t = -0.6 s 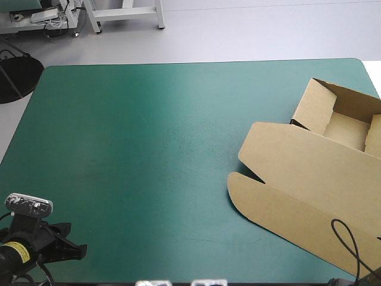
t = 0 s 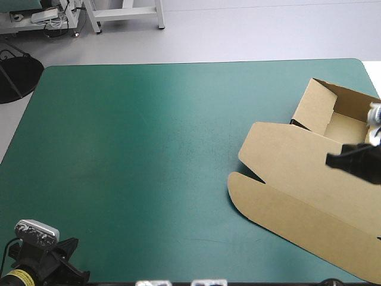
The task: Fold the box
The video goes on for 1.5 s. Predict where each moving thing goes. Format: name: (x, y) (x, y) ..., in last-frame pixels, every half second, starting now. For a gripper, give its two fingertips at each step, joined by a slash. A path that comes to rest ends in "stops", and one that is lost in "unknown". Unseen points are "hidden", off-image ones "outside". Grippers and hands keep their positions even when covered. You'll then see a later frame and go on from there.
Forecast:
right gripper: (327, 159)/(344, 148) (299, 240)/(315, 223) (297, 249)/(314, 229) (297, 249)/(314, 229)

